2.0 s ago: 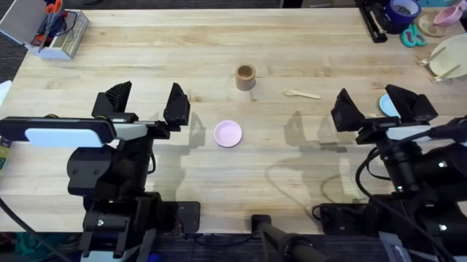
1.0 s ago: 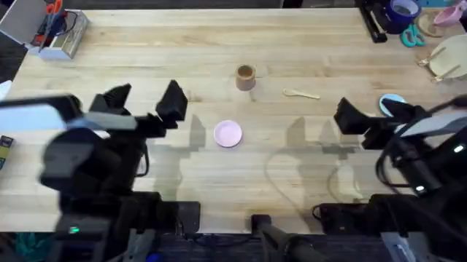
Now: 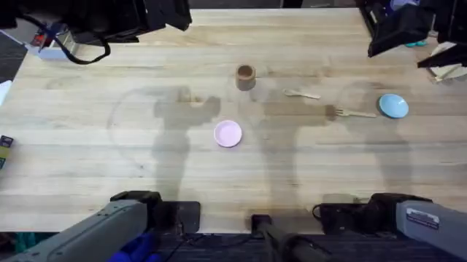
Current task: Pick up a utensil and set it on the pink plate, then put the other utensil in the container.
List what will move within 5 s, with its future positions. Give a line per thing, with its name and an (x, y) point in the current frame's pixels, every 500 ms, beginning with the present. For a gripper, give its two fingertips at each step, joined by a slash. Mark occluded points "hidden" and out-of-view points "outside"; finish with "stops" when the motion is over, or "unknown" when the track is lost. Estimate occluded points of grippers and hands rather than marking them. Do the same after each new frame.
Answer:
robot's right gripper: (374, 51)/(419, 61) (378, 57)/(427, 57) (409, 73)/(462, 41) (409, 77)/(442, 36) (388, 88)/(409, 54) (379, 101)/(395, 70) (364, 116)/(375, 87) (359, 125)/(366, 97) (355, 127)/(362, 99) (351, 130)/(357, 103) (352, 123)/(354, 110)

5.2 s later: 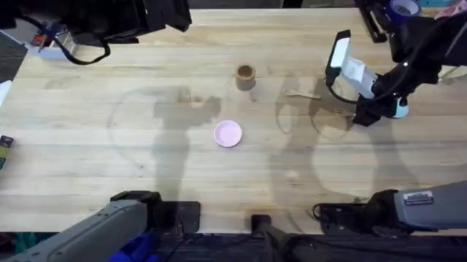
wooden fork: (356, 114) (352, 114) (347, 106) (318, 110) (295, 114) (268, 116) (251, 120) (235, 125) (228, 130) (227, 133) (226, 134)
robot's left gripper: (137, 38)/(179, 25) (137, 38)/(179, 26) (136, 39)/(179, 26) (117, 43)/(159, 29) (100, 45)/(143, 28) (95, 47)/(138, 29) (96, 49)/(138, 31) (90, 50)/(134, 32) stops
robot's right gripper: (352, 119)/(353, 114) (352, 115)/(352, 115) (344, 107)/(344, 107) (322, 109)/(322, 108) (293, 113)/(293, 113) (267, 115)/(267, 115) (238, 110)/(238, 110) (231, 124)/(231, 124) (226, 129)/(226, 129) (225, 132)/(225, 132) (225, 145)/(224, 119)

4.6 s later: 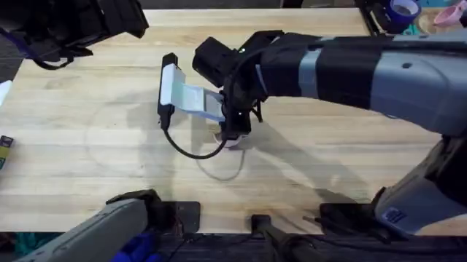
robot's right gripper: (225, 132)/(225, 132) (226, 147)/(224, 117) (226, 148)/(225, 117) (253, 132)/(254, 99) (284, 100)/(294, 69) (312, 92)/(328, 65) (301, 93)/(318, 69) (294, 95)/(311, 74) (293, 103)/(309, 84) (296, 96)/(302, 90) (298, 93)/(298, 93)

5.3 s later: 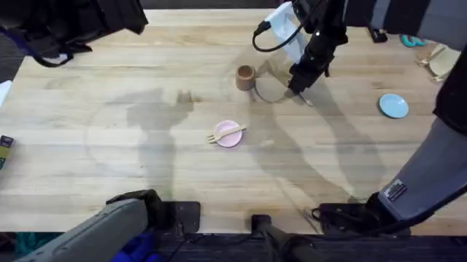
wooden spoon: (299, 95) (300, 80) (302, 66) (290, 49) (287, 28) (291, 14) (287, 17) (276, 25) (264, 29) (252, 33) (247, 36)
robot's left gripper: (89, 46)/(133, 28) (104, 17)/(148, 15) (163, 19)/(186, 39) (175, 22)/(188, 48) (175, 30)/(186, 54) (176, 28)/(186, 52) (176, 27)/(186, 52) (193, 32)/(200, 55) (203, 41)/(208, 63) stops
robot's right gripper: (297, 91)/(297, 90) (302, 70)/(302, 70) (301, 60)/(301, 60) (291, 52)/(291, 52) (280, 25)/(280, 24) (298, 9)/(298, 9) (290, 15)/(290, 15) (279, 24)/(279, 23) (265, 32)/(265, 32) (251, 39)/(251, 39) (248, 35)/(248, 35)

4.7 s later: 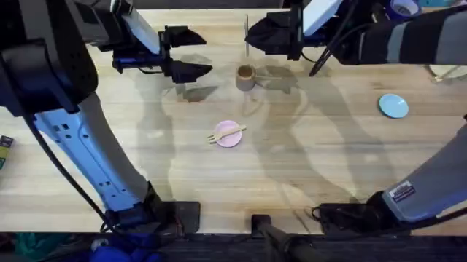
wooden spoon: (247, 35) (247, 36) (244, 47) (243, 58) (244, 64) (240, 68) (241, 73) stops
robot's right gripper: (248, 36)/(248, 35) (248, 37)/(248, 37) (245, 46)/(245, 46) (244, 58)/(244, 58) (244, 64)/(244, 64) (239, 69)/(239, 69) (239, 69)/(239, 68) (237, 83)/(240, 56) (237, 79)/(241, 54) (242, 64)/(251, 38) (253, 47)/(268, 19)

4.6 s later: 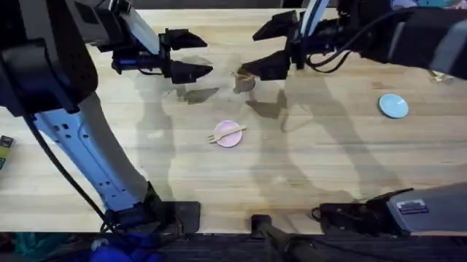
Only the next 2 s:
robot's left gripper: (205, 44)/(210, 64) (196, 35)/(203, 54) (163, 6)/(183, 14) outside outside
robot's right gripper: (244, 63)/(254, 37) (254, 47)/(270, 19) (269, 42)/(287, 22) (303, 31)/(325, 22) (317, 22)/(344, 11)

